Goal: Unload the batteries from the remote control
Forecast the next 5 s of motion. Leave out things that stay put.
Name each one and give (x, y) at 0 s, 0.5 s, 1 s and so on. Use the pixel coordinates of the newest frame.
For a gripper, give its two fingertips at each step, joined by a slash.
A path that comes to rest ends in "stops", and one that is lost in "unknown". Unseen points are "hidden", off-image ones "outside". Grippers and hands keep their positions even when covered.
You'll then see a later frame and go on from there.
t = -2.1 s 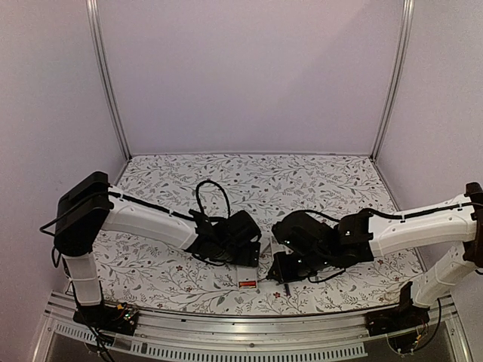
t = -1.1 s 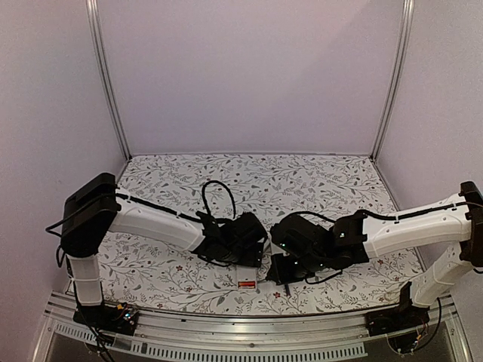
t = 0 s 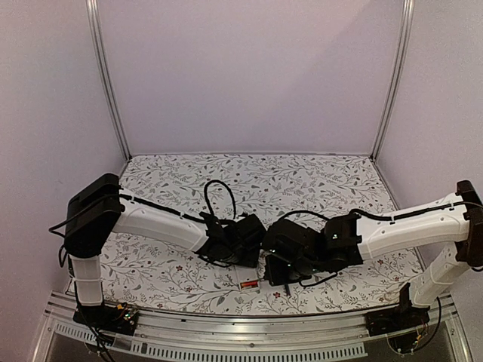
red battery: (249, 284) (249, 284) (248, 284) (247, 284) (245, 284) (242, 284) stops
gold and black battery: (249, 287) (249, 287) (248, 287) (247, 287) (245, 287) (241, 287) (241, 289) stops

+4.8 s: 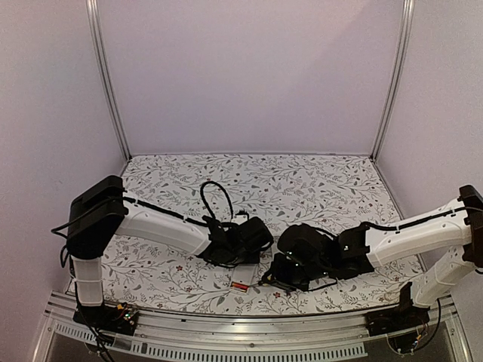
red battery: (240, 286) (236, 284) (236, 284) (236, 284) (236, 284) (236, 284) (234, 284) (231, 283) stops
gold and black battery: (239, 289) (235, 287) (235, 287) (235, 287) (235, 287) (234, 287) (232, 287) (229, 285) stops
yellow-handled screwdriver: (272, 278) (267, 273) (272, 268) (270, 274) (269, 277) (267, 278) (265, 278) (260, 274) (263, 274) stops
robot's right gripper: (264, 279)/(268, 280) (260, 273)/(264, 275) (264, 268)/(268, 270) (263, 275)/(267, 276) (261, 279)/(265, 280) (260, 279)/(264, 280) (257, 279)/(261, 281) (249, 273)/(253, 275) (254, 273)/(258, 274) stops

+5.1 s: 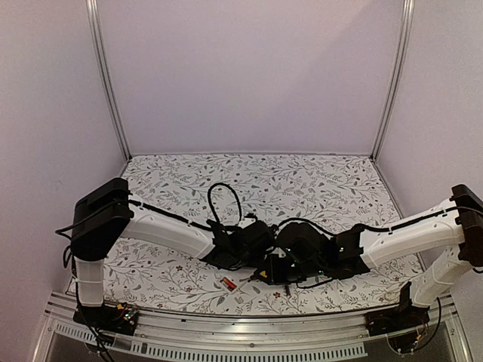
gold and black battery: (227, 285) (222, 282) (219, 281) stops
yellow-handled screwdriver: (264, 275) (271, 277) (271, 278) (260, 275) (251, 276) (247, 275) (246, 273) (249, 272) (252, 272) (253, 268) (254, 268)
robot's left gripper: (247, 255)/(258, 256) (247, 256)/(259, 258) (243, 261)/(270, 266) (211, 264)/(235, 265) (207, 276)/(219, 274) (210, 278)/(217, 277) (214, 278)/(218, 277) (217, 277)/(219, 276) (214, 277)/(218, 276) (195, 273)/(206, 270) (203, 274)/(211, 272)
robot's right gripper: (255, 277)/(259, 277) (255, 279)/(259, 279) (267, 277)/(270, 277) (254, 275)/(258, 275) (241, 276)/(245, 276) (238, 274)/(243, 273) (235, 271)/(240, 270) (237, 273)/(241, 273) (241, 271)/(244, 272) (237, 264)/(240, 264) (246, 268)/(250, 268)

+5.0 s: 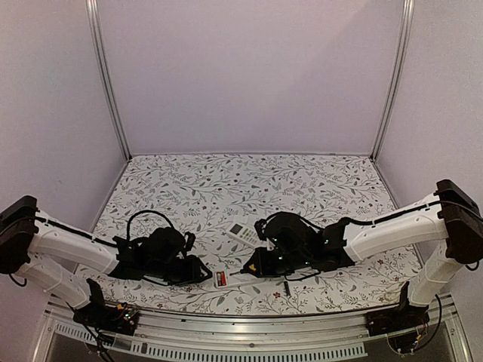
white remote control: (240, 277) (243, 277) (241, 280) (235, 286) (229, 282) (231, 283) (232, 283) (231, 281) (226, 277) stops
red battery: (223, 278) (225, 278) (224, 282) (219, 291) (220, 292) (222, 294) (224, 295) (231, 289) (243, 276) stops
gold and black battery: (219, 279) (222, 279) (220, 283) (216, 291) (216, 293) (219, 296) (221, 298) (231, 291) (247, 276) stops
yellow-handled screwdriver: (254, 268) (252, 269) (249, 272) (244, 275) (246, 276) (256, 275) (265, 274) (262, 269) (252, 259) (276, 257) (283, 256)
robot's left gripper: (204, 276)/(211, 274) (214, 278)/(215, 278) (218, 278)/(218, 278) (218, 278)/(218, 278) (213, 277)/(221, 275) (214, 277)/(226, 273) (220, 278)/(232, 276) (227, 289)/(239, 289) (217, 265)/(233, 265) (219, 262)/(238, 277) (219, 270)/(235, 294)
robot's right gripper: (246, 268)/(250, 269) (239, 271)/(243, 271) (239, 273)/(243, 273) (232, 277)/(236, 277) (234, 278)/(237, 278) (244, 281)/(247, 281) (272, 277)/(276, 277) (245, 268)/(249, 268) (249, 258)/(253, 257) (269, 257)/(273, 257) (276, 256)/(279, 257)

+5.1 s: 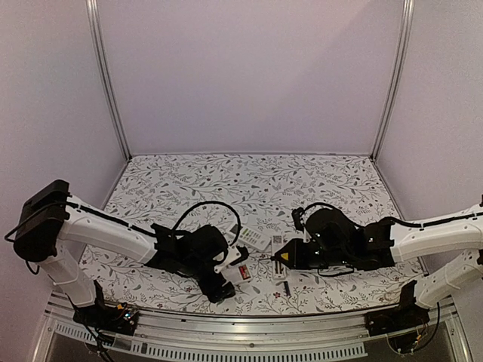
white remote control: (227, 278) (233, 283) (242, 288) (241, 278) (238, 276) (236, 276) (235, 277) (237, 280) stops
red battery: (242, 273) (247, 275) (253, 281) hidden hidden hidden (208, 283) stops
gold and black battery: (246, 271) (250, 274) (257, 279) hidden hidden hidden (255, 273) (257, 277) (257, 280) (257, 283) (256, 287)
yellow-handled screwdriver: (285, 256) (294, 249) (302, 242) (303, 242) (300, 246) (296, 251) (292, 258) (285, 269) (284, 270) (283, 272) (279, 276)
robot's left gripper: (220, 272)/(233, 295) (228, 281)/(236, 293) (242, 297)/(249, 290) (241, 284)/(244, 269) (239, 253)/(246, 243) (232, 266)/(242, 278) (232, 272)/(238, 288) (234, 273)/(239, 289) stops
robot's right gripper: (277, 255)/(281, 256) (289, 246)/(292, 247) (294, 240)/(297, 241) (294, 240)/(298, 241) (295, 240)/(298, 241) (292, 244)/(296, 245) (281, 261)/(285, 261) (277, 270)/(280, 270) (276, 271)/(280, 270) (273, 274)/(277, 274) (272, 278)/(275, 278)

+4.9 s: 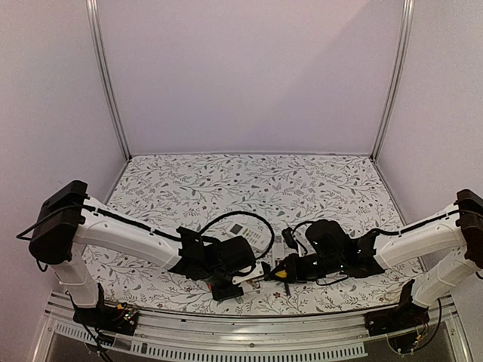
white remote control: (236, 284) (234, 272) (218, 248) (191, 250) stops
gold and black battery: (257, 285) (253, 296) stops
yellow-handled screwdriver: (281, 275) (277, 280) (295, 257) (318, 254) (301, 269) (292, 274) stops
white remote with display: (248, 236) (248, 236) (248, 236) (248, 236) (248, 236) (248, 236) (248, 236) (248, 234) (236, 220) (241, 234) (251, 241)
robot's left gripper: (234, 277)/(238, 294) (229, 258)/(232, 275) (208, 241)/(218, 254) (185, 247)/(199, 254) (183, 222)/(207, 230) (160, 172)/(180, 174) (159, 177)/(179, 181) (159, 180)/(180, 184) (172, 178)/(185, 184) (202, 194)/(207, 224) (230, 225)/(230, 251)
robot's right gripper: (271, 276)/(274, 277) (270, 283)/(272, 283) (291, 252)/(294, 252) (312, 251)/(316, 252) (305, 247)/(332, 251) (260, 232)/(286, 223) (248, 243)/(267, 227) (249, 242)/(260, 231) (239, 232)/(249, 225) (246, 238)/(249, 235) (261, 246)/(259, 246)

